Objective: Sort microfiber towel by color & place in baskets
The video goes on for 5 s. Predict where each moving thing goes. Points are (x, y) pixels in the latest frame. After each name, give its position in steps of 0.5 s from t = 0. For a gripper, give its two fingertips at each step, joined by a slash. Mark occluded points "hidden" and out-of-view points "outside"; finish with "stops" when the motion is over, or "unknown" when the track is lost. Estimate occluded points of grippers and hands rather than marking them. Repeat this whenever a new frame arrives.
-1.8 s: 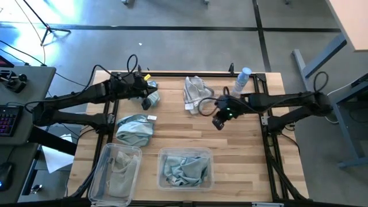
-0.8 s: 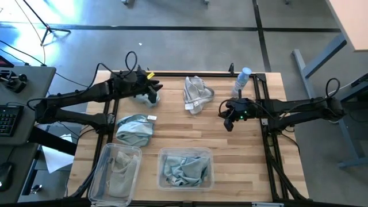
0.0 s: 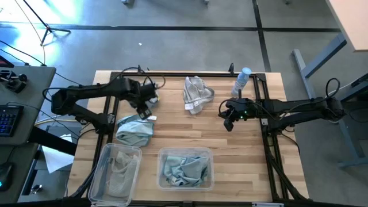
light blue microfiber towel: (135, 131) (135, 131) (135, 131) (139, 125) (158, 83) (183, 89) (189, 89) (189, 89) (191, 88) (197, 102) (201, 124)
robot's left gripper: (140, 105)/(143, 109) (133, 115)/(135, 119) (135, 118)/(135, 119) (143, 101)/(143, 101) (148, 67)/(148, 67) (183, 66)/(183, 66) (191, 63)/(191, 63) (188, 69)/(188, 70) (175, 79)/(176, 84) (171, 91)/(172, 96) (159, 114)/(159, 118)
robot's right gripper: (218, 115)/(218, 115) (218, 116)/(218, 116) (219, 112)/(219, 112) (218, 112)/(218, 112) (212, 101)/(212, 100) (196, 86)/(200, 78) (182, 94)/(186, 84) (187, 89)/(188, 88) (196, 87)/(196, 87) (200, 98)/(200, 98) (202, 118)/(202, 118)

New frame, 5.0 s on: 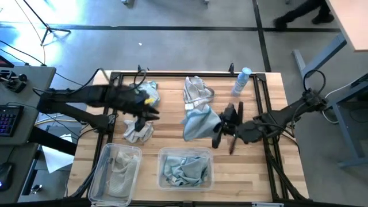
light blue microfiber towel: (201, 124) (192, 142) (183, 160) (179, 171) (180, 170) (182, 170) stops
robot's left gripper: (159, 114)/(159, 118) (158, 124)/(158, 129) (157, 128)/(157, 133) (157, 129)/(157, 134) (156, 129)/(157, 134) (157, 128)/(157, 133) (155, 120)/(156, 125) (153, 105)/(155, 109) (150, 100)/(151, 104) (150, 111)/(151, 115) (146, 122)/(146, 125)
robot's right gripper: (202, 118)/(202, 118) (196, 156)/(196, 156) (184, 165)/(184, 165) (184, 168)/(185, 167) (184, 170)/(188, 164) (193, 163)/(195, 158) (198, 144)/(198, 144) (207, 117)/(207, 117) (211, 120)/(211, 120) (217, 119)/(217, 119) (219, 119)/(219, 119)

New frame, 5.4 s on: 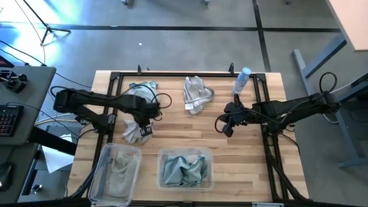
gray microfiber towel: (137, 131) (149, 120) (160, 113) (148, 115) (152, 111) (152, 111) (155, 110) (156, 110) (143, 119) (115, 104) (89, 80)
robot's left gripper: (146, 124)/(146, 124) (150, 105)/(150, 105) (144, 98)/(144, 98) (135, 91)/(135, 91) (141, 88)/(141, 88) (141, 91)/(141, 91) (147, 86)/(147, 86) (144, 90)/(144, 90) (131, 101)/(131, 101) (94, 79)/(94, 79) (46, 56)/(46, 56)
robot's right gripper: (219, 119)/(219, 119) (219, 119)/(219, 119) (219, 116)/(219, 116) (214, 112)/(214, 112) (204, 104)/(205, 102) (197, 104)/(200, 98) (185, 106)/(187, 99) (181, 108)/(184, 101) (184, 111)/(186, 104) (185, 110)/(187, 103) (186, 107)/(189, 101)

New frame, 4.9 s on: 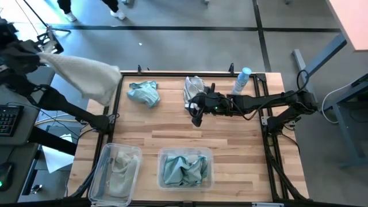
gray microfiber towel: (86, 77) (102, 94) (117, 111) (130, 127) (131, 141) (132, 154) (132, 164) (132, 164) (132, 164) (132, 162) (131, 161)
robot's left gripper: (47, 56)/(47, 56) (39, 52)/(39, 52) (80, 85)/(80, 85) (105, 112)/(105, 112) (99, 163)/(99, 163) (105, 158)/(105, 158) (116, 157)/(116, 157) (114, 159)/(117, 163) (118, 160)/(119, 166) (120, 160)/(121, 166) (115, 160)/(116, 165)
robot's right gripper: (185, 108)/(188, 102) (185, 113)/(188, 109) (192, 143)/(195, 137) (201, 157)/(203, 151) (203, 158)/(206, 152) (204, 157)/(207, 151) stops

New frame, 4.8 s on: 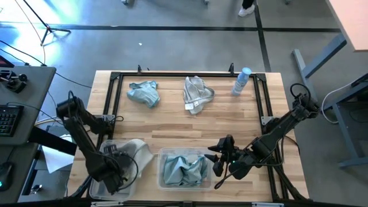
robot's left gripper: (117, 161)/(118, 167) (112, 161)/(113, 165) (112, 167)/(112, 167) (116, 166)/(117, 169) (127, 156)/(129, 161) (135, 147)/(137, 152) (144, 143)/(145, 147) (143, 141)/(143, 146) (140, 140)/(140, 140) (143, 141)/(143, 141) (110, 162)/(110, 162)

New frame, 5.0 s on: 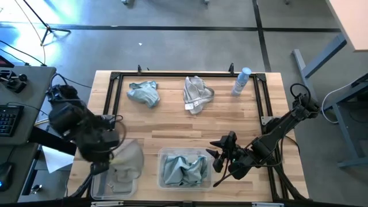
gray microfiber towel: (125, 162) (117, 166) stops
robot's left gripper: (110, 162)/(110, 162) (104, 170)/(104, 170) (117, 156)/(117, 156) (124, 158)/(124, 158) (124, 165)/(124, 165) (120, 162)/(120, 162) (119, 161)/(119, 165) (119, 161)/(119, 165) (139, 131)/(141, 134) (149, 110)/(149, 110) (151, 89)/(151, 89)
robot's right gripper: (206, 150)/(210, 143) (207, 149)/(210, 143) (207, 149)/(210, 143) (207, 150)/(210, 143) (207, 149)/(211, 143) (207, 149)/(211, 143) (206, 151)/(210, 145) (207, 150)/(211, 144) (208, 137)/(208, 137) (205, 118)/(206, 118) (209, 106)/(209, 106)

